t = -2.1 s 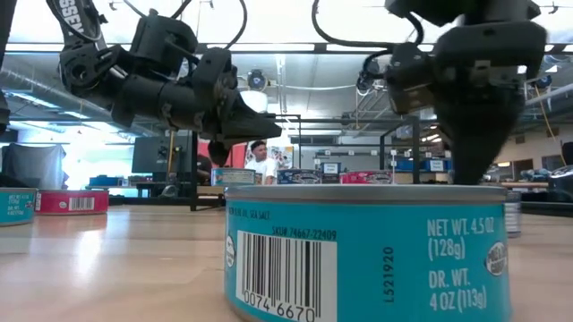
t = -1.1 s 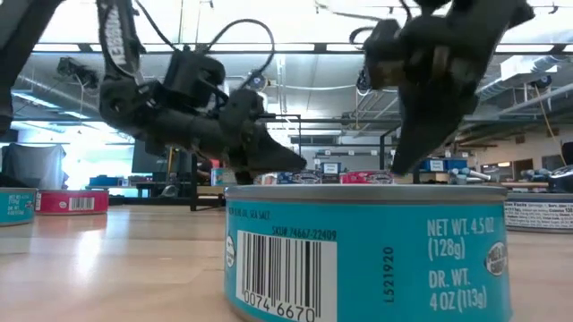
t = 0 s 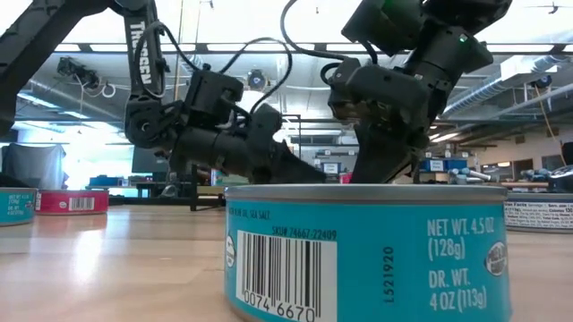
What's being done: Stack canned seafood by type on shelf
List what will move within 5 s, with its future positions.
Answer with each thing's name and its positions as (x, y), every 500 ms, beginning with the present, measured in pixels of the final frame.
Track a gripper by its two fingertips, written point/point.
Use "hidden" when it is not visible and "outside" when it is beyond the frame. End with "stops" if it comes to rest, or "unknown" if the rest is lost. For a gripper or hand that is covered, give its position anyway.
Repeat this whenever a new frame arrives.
dark blue seafood can: hidden hidden hidden (318, 181) (327, 180) (338, 180) (340, 180) (339, 180) (342, 180) (332, 163) (310, 129)
robot's left gripper: (327, 177)/(327, 177) (316, 211)/(316, 211) (316, 214)/(316, 214) (316, 216)/(316, 216) (315, 208)/(315, 208) (292, 192)/(292, 192) (273, 181)/(273, 180) stops
robot's right gripper: (349, 205)/(350, 205) (331, 200)/(332, 200) (314, 179)/(314, 179) (291, 153)/(291, 153) (295, 159)/(296, 160) (324, 109)/(329, 121) (349, 109)/(336, 120) (356, 154)/(334, 155) (354, 162)/(336, 164) (355, 168)/(343, 169) (320, 106)/(318, 102)

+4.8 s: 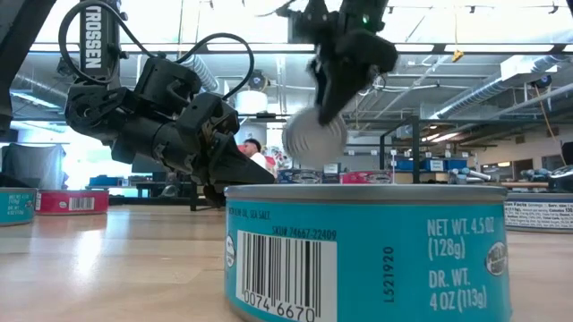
dark blue seafood can: (314, 137) (304, 117) (303, 138) (303, 155) (302, 156) (302, 157) (301, 157) (301, 160) (301, 163) (302, 167) (302, 172)
robot's right gripper: (325, 124)/(319, 123) (308, 113)/(309, 106) (307, 147)/(306, 139) (308, 158)/(306, 149) (312, 162)/(309, 152) (315, 163)/(312, 153) (311, 160)/(309, 152) (310, 155)/(310, 147) (308, 149)/(309, 144) (306, 141)/(312, 144) (306, 138)/(310, 142)

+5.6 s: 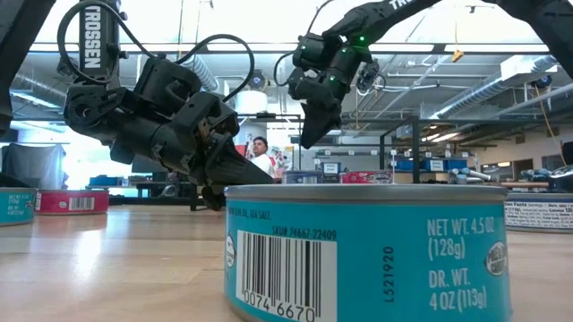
dark blue seafood can: hidden hidden hidden hidden (310, 182) (310, 165) hidden hidden hidden hidden (326, 181)
robot's left gripper: (271, 182)/(271, 182) (271, 182)/(271, 182) (271, 182)/(271, 182) (271, 182)/(271, 182) (285, 122)/(285, 122) (295, 165)/(295, 165) (303, 174)/(303, 174) (300, 177)/(300, 176) (301, 179)/(302, 179) (322, 197)/(322, 196) (317, 211)/(317, 210)
robot's right gripper: (302, 144)/(305, 147) (308, 147)/(302, 151) (312, 191)/(306, 188) (310, 202)/(309, 201) (315, 144)/(315, 144) (316, 127)/(316, 127) (319, 144)/(320, 145) (309, 144)/(309, 145) (360, 182)/(360, 182) (348, 210)/(348, 210) (327, 156)/(327, 156)

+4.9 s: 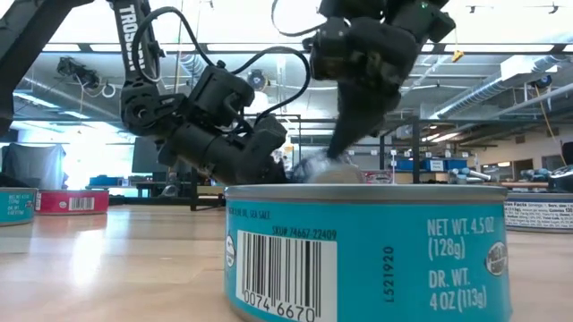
dark blue seafood can: (328, 182) (322, 179) (343, 180) (366, 181) (373, 182) (371, 181) (366, 181) stops
robot's left gripper: (318, 209)/(318, 209) (317, 204)/(317, 204) (292, 182)/(292, 182) (288, 172)/(288, 172) (278, 149)/(278, 149) (261, 150)/(261, 149) (261, 151)/(261, 151) (261, 151)/(261, 151) (260, 159)/(260, 159) stops
robot's right gripper: (331, 160)/(331, 161) (318, 152)/(318, 152) (322, 145)/(322, 146) (306, 96)/(306, 97) (301, 126)/(301, 126) (310, 168)/(310, 168) (316, 173)/(317, 173) (309, 143)/(310, 144) (307, 142)/(307, 143) (305, 166)/(305, 166) (308, 173)/(308, 173)

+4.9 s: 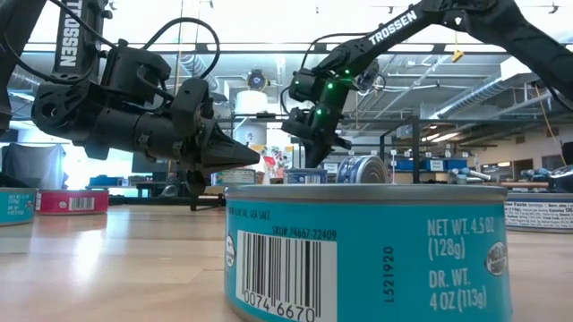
dark blue seafood can: (363, 181) (363, 181) (363, 181) (363, 181) (363, 181) (363, 181) (363, 181) (363, 181) (357, 175) (315, 134) (298, 137)
robot's right gripper: (308, 173)/(308, 173) (304, 169)/(304, 169) (306, 174)/(307, 174) (307, 132)/(309, 134) (351, 77)/(333, 88) (379, 127)/(347, 133) (388, 157)/(355, 159) (383, 168)/(357, 168) (381, 168)/(361, 168) (320, 115)/(315, 111) (302, 125)/(300, 117)

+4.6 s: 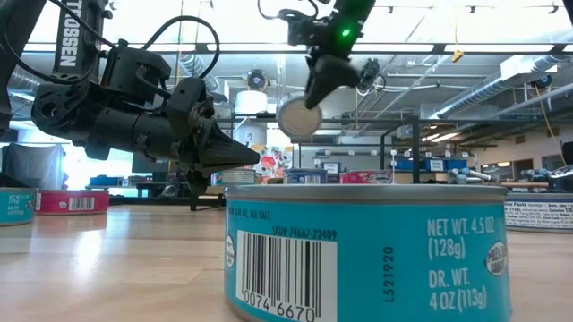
dark blue seafood can: (299, 117) (297, 142) (301, 152) (304, 161) (305, 165) stops
robot's left gripper: (259, 159)/(259, 158) (258, 162)/(258, 162) (257, 168)/(257, 168) (257, 168)/(257, 168) (256, 168)/(256, 168) (256, 168)/(256, 168) (275, 145)/(275, 145) (310, 114)/(310, 114) (348, 95)/(348, 95) (346, 107)/(346, 107) (344, 109)/(344, 108)
robot's right gripper: (310, 108)/(308, 102) (305, 135)/(303, 128) (307, 150)/(304, 143) (319, 159)/(314, 148) (317, 156)/(314, 147) (321, 119)/(321, 119) (297, 66)/(297, 67) (377, 2)/(377, 2) outside outside outside

